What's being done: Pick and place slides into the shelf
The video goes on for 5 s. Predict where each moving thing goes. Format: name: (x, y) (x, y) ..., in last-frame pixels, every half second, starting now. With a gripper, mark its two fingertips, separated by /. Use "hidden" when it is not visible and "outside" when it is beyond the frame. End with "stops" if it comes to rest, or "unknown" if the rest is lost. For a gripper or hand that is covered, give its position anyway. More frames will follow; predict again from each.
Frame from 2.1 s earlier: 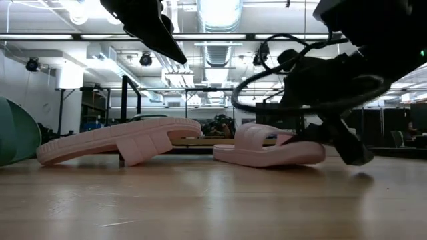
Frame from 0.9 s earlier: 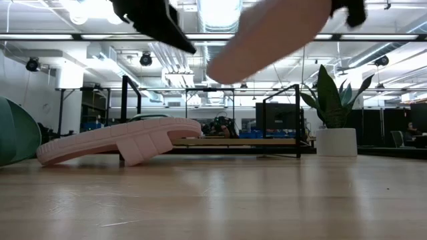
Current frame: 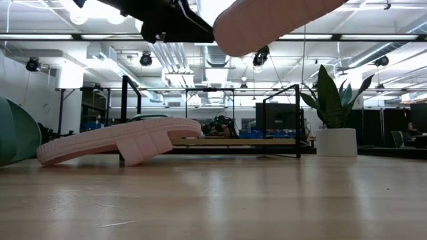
pink slide sandal: (280, 13) (280, 12) (280, 11) (278, 8) (268, 4) (272, 8) (240, 12) (240, 25) (252, 41) (265, 50) (264, 49)
robot's left gripper: (215, 27)/(215, 33) (219, 31)/(218, 38) (223, 23)/(220, 28) (234, 21)/(236, 30) (237, 15)/(238, 19) (228, 21)/(228, 23) (202, 23)/(203, 26) (191, 32)/(192, 35) (216, 48)/(216, 51) (228, 48)/(228, 51) (227, 47)/(227, 50)
robot's right gripper: outside outside outside outside outside outside (310, 9)/(311, 6) outside outside (275, 8)/(280, 6) (260, 26)/(265, 22)

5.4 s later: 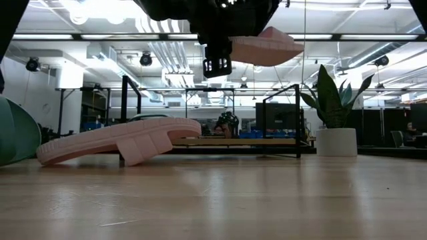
pink slide sandal: (263, 48) (264, 49) (265, 48) (270, 34) (263, 21) (247, 22) (232, 30) (228, 37) (234, 9) (238, 11) (235, 15)
robot's left gripper: (225, 48)/(225, 51) (225, 47)/(225, 51) (226, 42)/(227, 49) (232, 36)/(237, 53) (233, 8)/(235, 11) (193, 6)/(192, 4) (186, 11)/(184, 6) (183, 21)/(180, 19) outside/(205, 5) outside/(229, 1) outside
robot's right gripper: (256, 38)/(260, 34) (259, 43)/(262, 39) (262, 40)/(262, 40) (268, 29)/(268, 29) (262, 14)/(262, 14) (240, 11)/(240, 11) (220, 28)/(220, 28) (213, 26)/(213, 26) outside (228, 2)/(228, 2) (225, 2)/(225, 2)

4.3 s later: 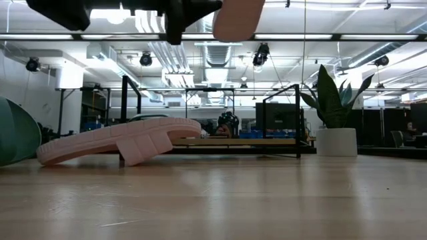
pink slide sandal: (240, 9) (236, 15) (234, 17) (232, 19) (226, 25) (219, 31) (221, 29) (223, 26) (224, 31) (229, 71) (231, 88)
robot's left gripper: outside outside/(232, 2) outside outside (216, 9)/(216, 11) (214, 12)/(215, 14) (215, 9)/(216, 11) (218, 4)/(219, 6) (205, 13)/(211, 22) (193, 2)/(199, 3) outside
robot's right gripper: outside (225, 4)/(225, 4) (225, 2)/(225, 2) (228, 6)/(226, 3) outside outside outside outside (239, 5)/(238, 3) (239, 55)/(238, 52) (241, 86)/(240, 84)

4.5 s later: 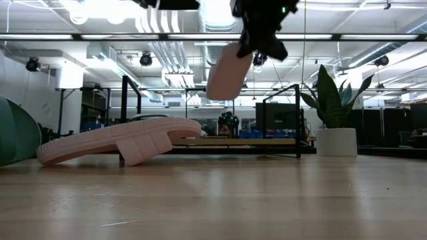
pink slide sandal: (229, 71) (231, 88) (232, 104) (234, 118) (234, 122) (235, 126) stops
robot's left gripper: (193, 2)/(199, 3) outside outside outside outside outside (163, 48)/(167, 44) (148, 44)/(146, 23) (42, 74)/(45, 66) (20, 95)/(23, 98) outside
robot's right gripper: (239, 55)/(238, 52) (241, 86)/(240, 84) (242, 98)/(242, 96) (244, 105)/(244, 103) (248, 119)/(245, 112) (248, 111)/(246, 103) (242, 58)/(240, 56) outside outside (234, 18)/(236, 17) (233, 26)/(235, 24)

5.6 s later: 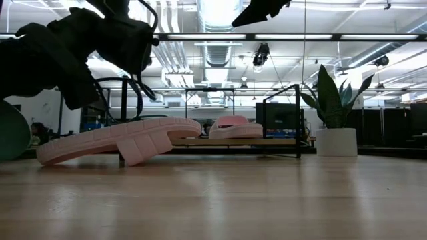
green slide sandal: (5, 129) (8, 119) (32, 64) (133, 34) (234, 4) hidden hidden hidden hidden (234, 0) (232, 1)
robot's left gripper: outside outside (46, 25)/(46, 25) outside outside outside outside outside outside outside outside
robot's right gripper: (233, 25)/(235, 23) (235, 27)/(238, 24) (242, 12)/(246, 11) outside outside outside outside outside outside outside outside

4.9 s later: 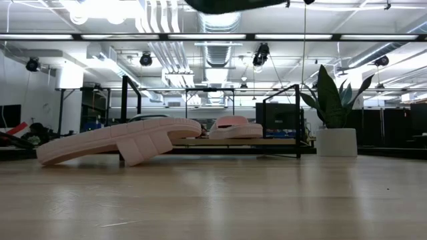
green slide sandal: (234, 1) (227, 1) (234, 1) (235, 2) (232, 2) (219, 7) (219, 19) (223, 24) (230, 13) (230, 6) (235, 2)
robot's left gripper: outside outside outside outside outside outside (210, 11)/(210, 11) (207, 13)/(207, 13) (213, 3)/(213, 3) outside outside
robot's right gripper: outside outside outside outside outside outside outside outside outside (263, 0)/outside outside

